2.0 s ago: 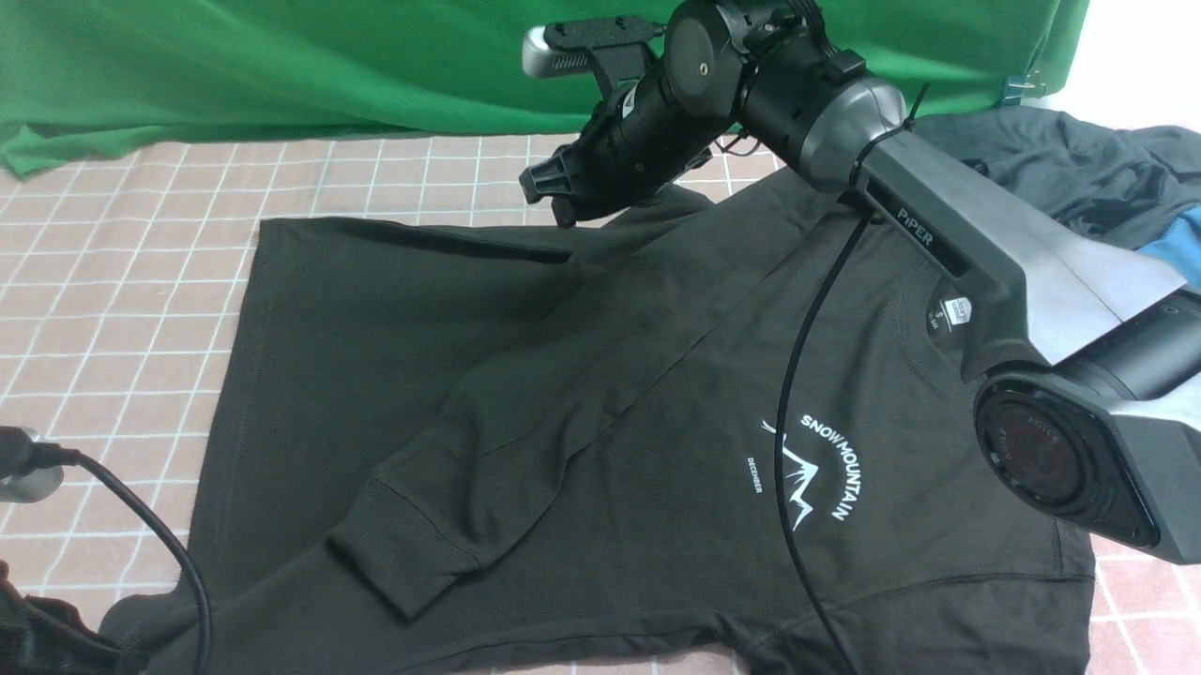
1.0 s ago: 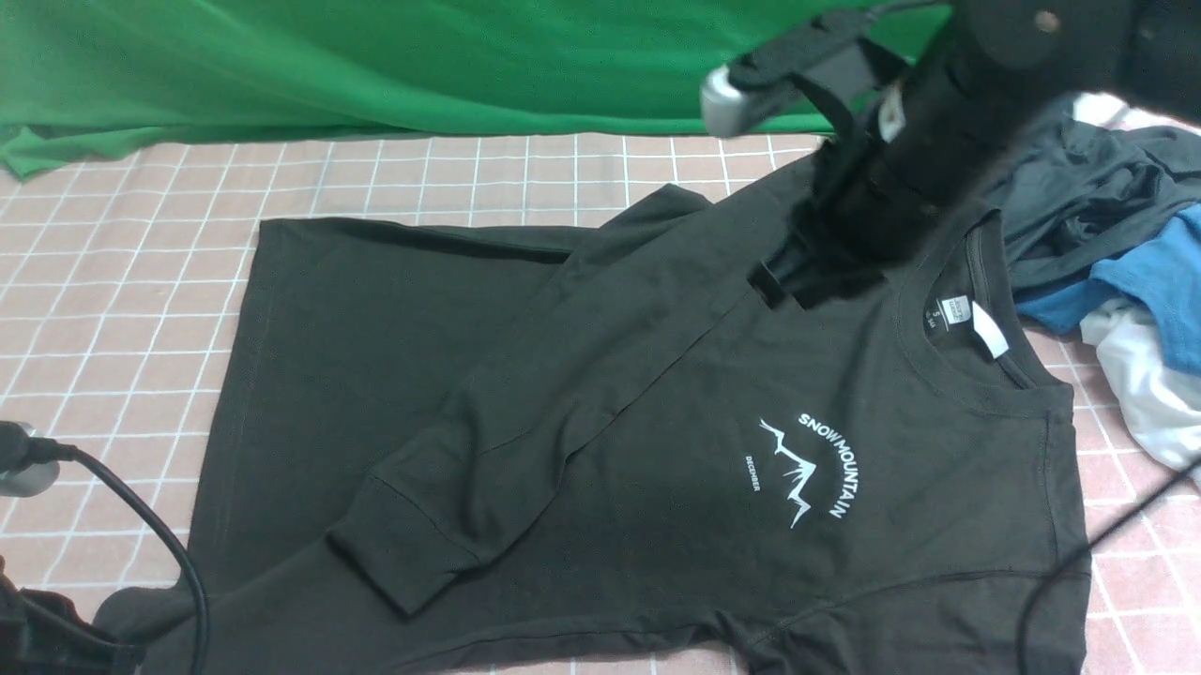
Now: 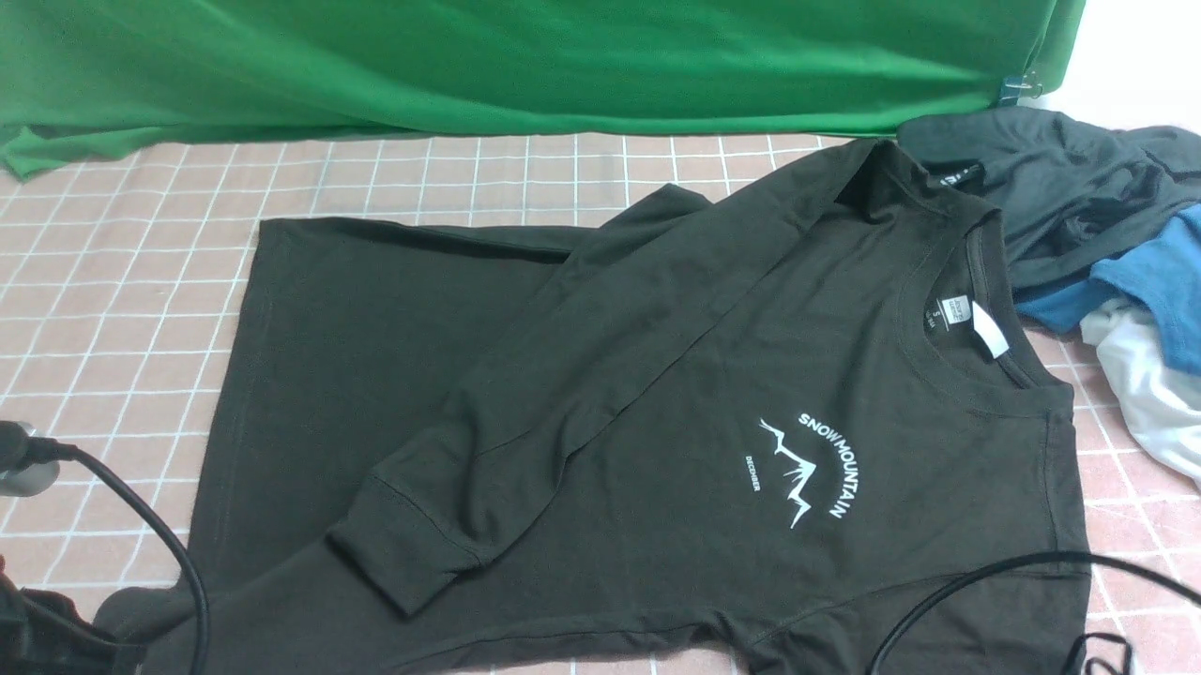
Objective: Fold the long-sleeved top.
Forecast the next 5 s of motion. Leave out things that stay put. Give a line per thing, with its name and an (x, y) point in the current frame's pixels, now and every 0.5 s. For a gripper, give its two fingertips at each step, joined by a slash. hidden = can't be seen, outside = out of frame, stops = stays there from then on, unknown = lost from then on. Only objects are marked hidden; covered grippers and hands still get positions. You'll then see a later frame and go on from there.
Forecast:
robot's right gripper: outside outside outside outside (867, 527)/(897, 479) outside outside outside (912, 441)/(916, 434) (919, 294)/(923, 288) (854, 203)/(856, 196)

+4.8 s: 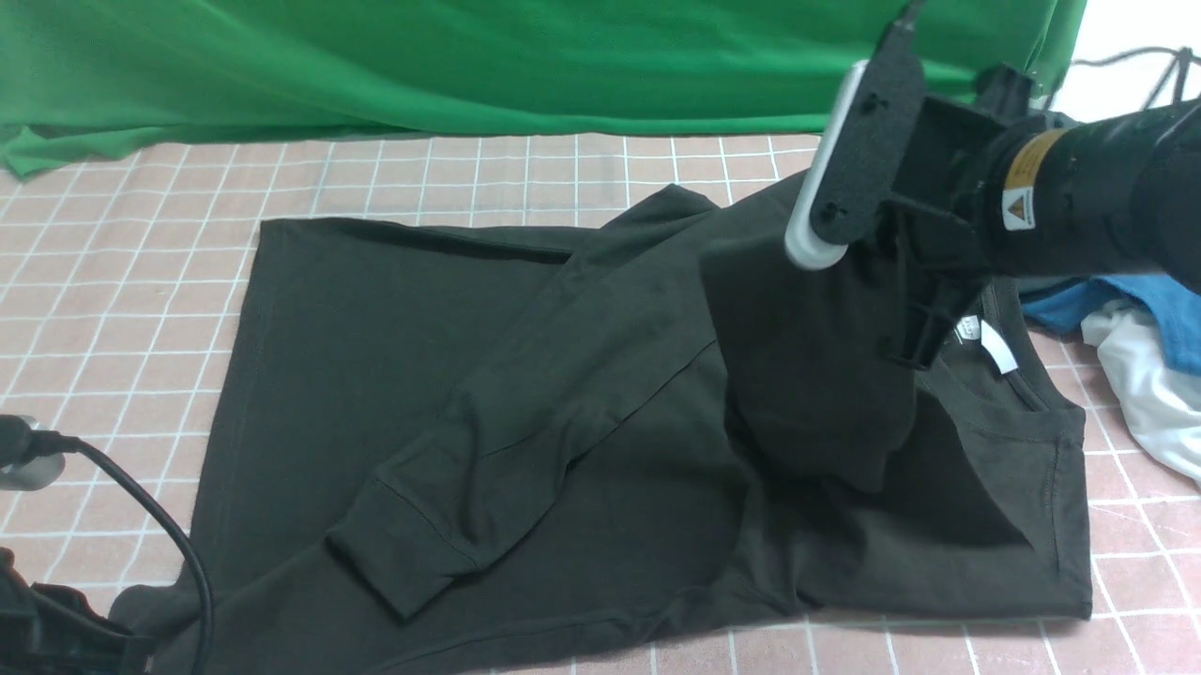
robot's right gripper: (869, 239)/(871, 233) (823, 161)/(825, 154) (749, 212)/(756, 172) (820, 257)/(873, 231) (797, 429)/(872, 426) (769, 448)/(826, 447) (788, 402)/(797, 400) (717, 147)/(726, 145) (655, 135)/(663, 132) (612, 97)/(679, 77) (729, 232)/(765, 216)

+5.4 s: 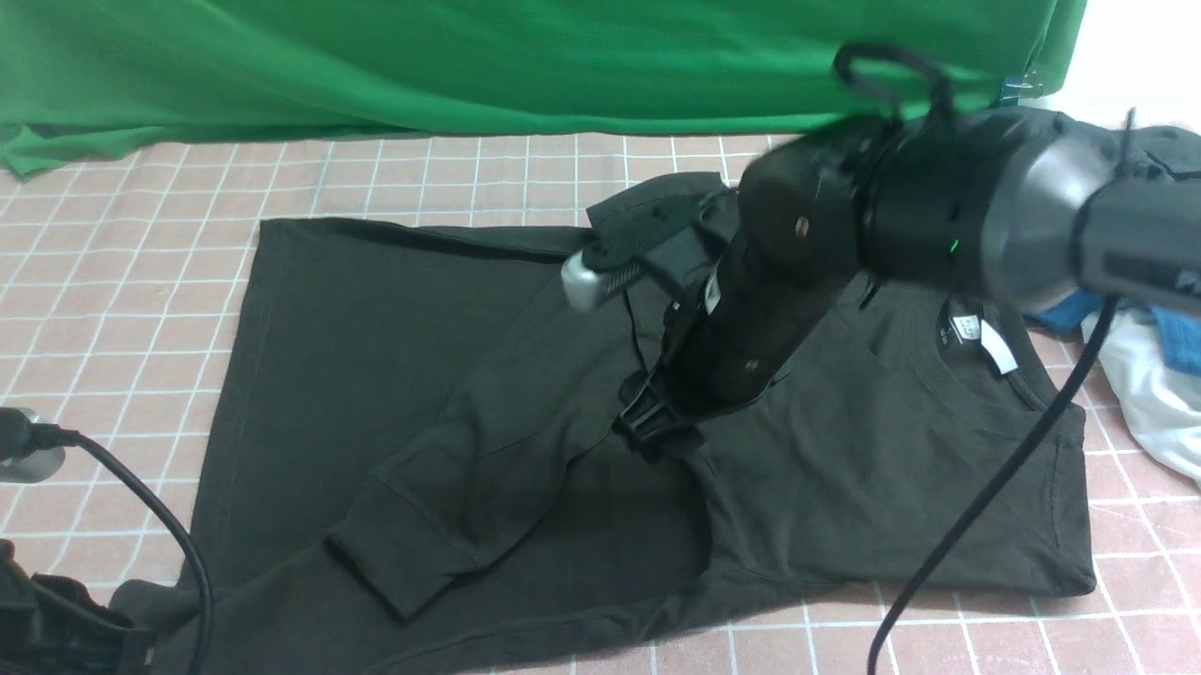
robot's right gripper: (652, 451)/(712, 408) (682, 458)/(716, 427) (692, 452)/(696, 448) (708, 472)/(711, 467) (762, 622)/(768, 611) (628, 452)/(677, 390) (656, 461)/(681, 397) (663, 386)/(670, 370) (598, 238)/(600, 231) (599, 199)/(629, 135) (892, 391)/(909, 366)

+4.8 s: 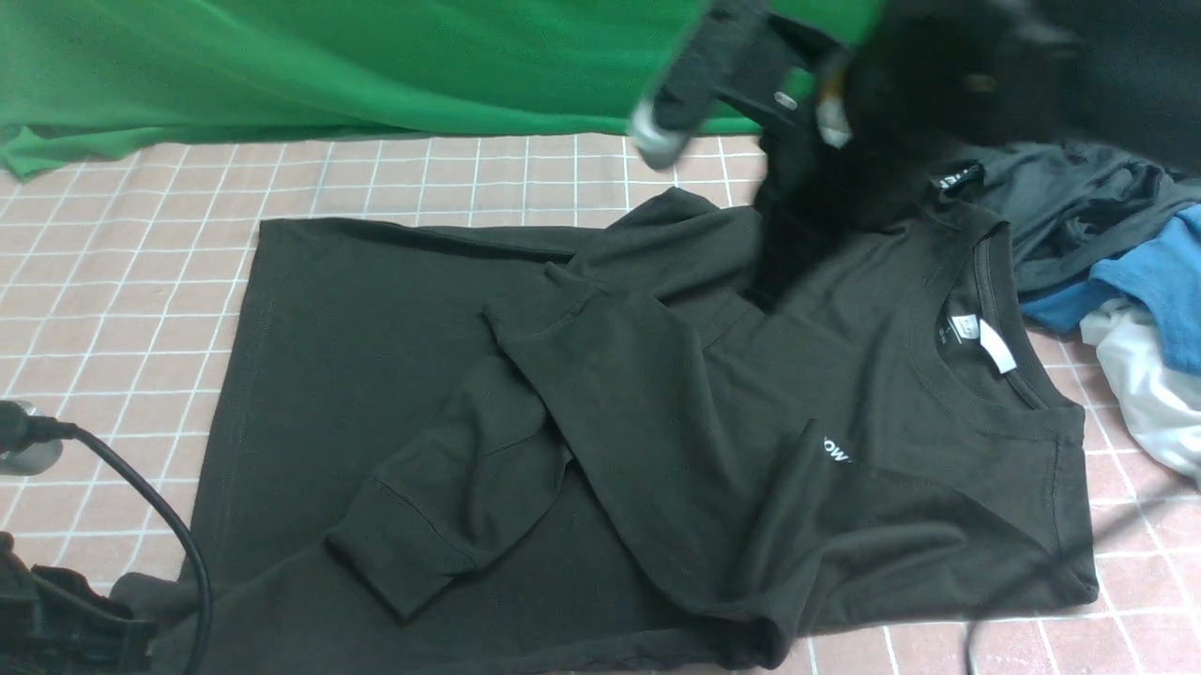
black long-sleeved top: (638, 437) (638, 437) (638, 437) (642, 438) (656, 451) (686, 484) (708, 478) (691, 446) (696, 420) (700, 373) (686, 354)
robot's left gripper: (100, 630)/(107, 631) (116, 625)/(123, 626) (135, 619)/(142, 620) (142, 618)/(149, 619) (145, 624)/(152, 625) (114, 644)/(122, 645) (95, 455)/(102, 456) (143, 419)/(149, 420) (202, 268)/(207, 269) (268, 195)/(273, 196) (256, 182)/(263, 184)
robot's right gripper: (791, 234)/(799, 222) (949, 623)/(965, 531) (947, 631)/(961, 554) (960, 585)/(970, 545) (1036, 650)/(1040, 640) outside outside outside (1110, 447)/(1116, 440) (1028, 312)/(1034, 307) (1003, 267)/(1025, 254)

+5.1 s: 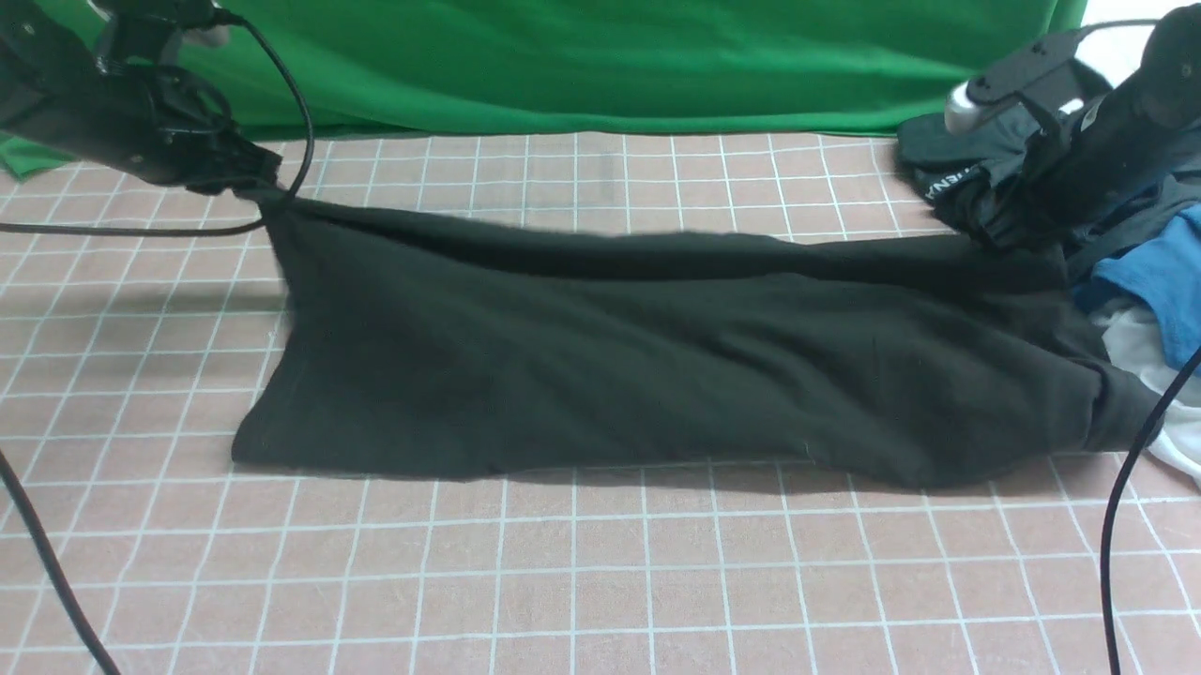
black long-sleeved top: (683, 352) (685, 355) (687, 358) (681, 359) (676, 360) (670, 363) (730, 381) (816, 390) (827, 346) (798, 348) (712, 366)
robot's left gripper: (243, 176)/(254, 180) (218, 152)/(280, 166) (362, 292)/(364, 293) (555, 373)/(557, 375) (551, 402)/(552, 403) (528, 406)/(530, 409) (449, 369)/(450, 372) (385, 346)/(387, 348) (349, 318)/(352, 319) (355, 321)/(357, 322) (335, 322)/(337, 323)
robot's right gripper: (997, 255)/(1030, 236) (1058, 174)/(1115, 154) (1074, 398)/(1182, 413) (994, 412)/(1087, 447) (992, 406)/(1083, 427) (978, 425)/(992, 424) outside outside (1180, 113)/(1199, 112) (1084, 102)/(1101, 103) (832, 137)/(847, 136)

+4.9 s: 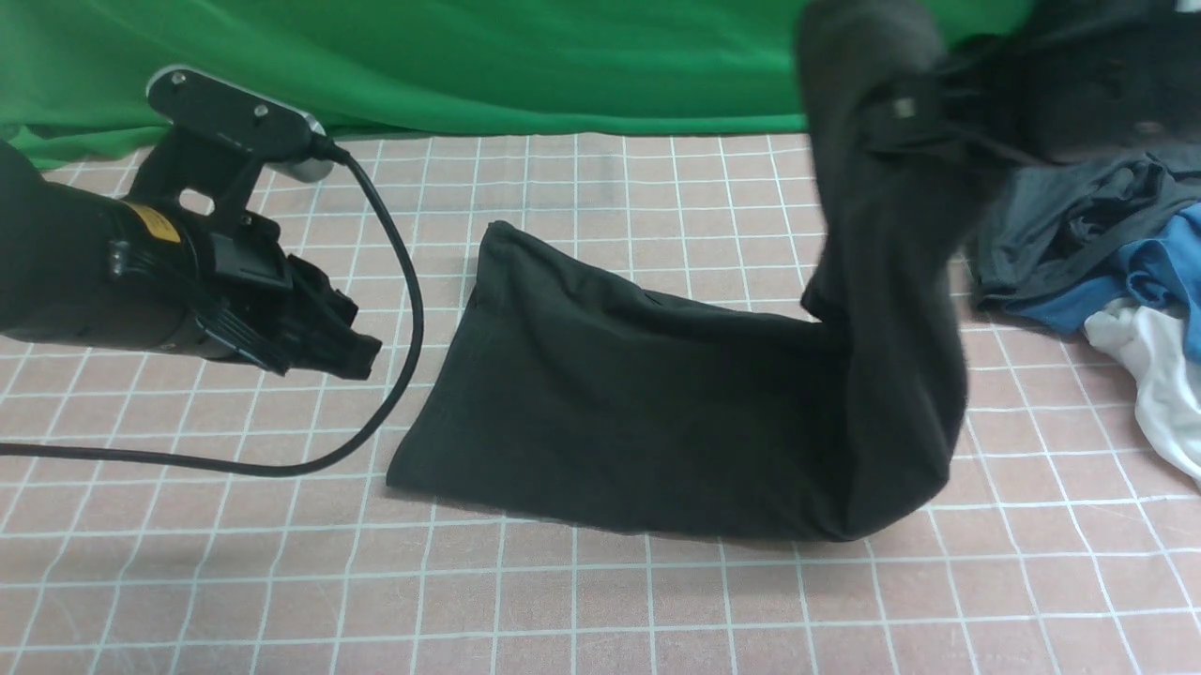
black long-sleeved top: (724, 366) (661, 366) (638, 396) (623, 403) (609, 406) (606, 407) (606, 407) (606, 407) (606, 407) (604, 405) (586, 384)
robot's left gripper: (341, 323)/(343, 324) (262, 304)/(265, 304) (265, 300)/(268, 301) (279, 294)/(281, 295) (395, 380)/(398, 381) (354, 449)/(420, 471) (355, 478)/(415, 489) (371, 374)/(446, 381) (369, 449)/(440, 457) (395, 436)/(405, 438) (365, 279)/(375, 283)
robot's right gripper: (873, 141)/(888, 140) (621, 156)/(636, 154) (497, 279)/(511, 276) (428, 254)/(505, 242) (791, 224)/(826, 211) (803, 380)/(836, 366) (796, 377)/(827, 364) (795, 376)/(826, 363) (792, 371)/(822, 358) (787, 363)/(817, 349) (834, 326)/(865, 316)

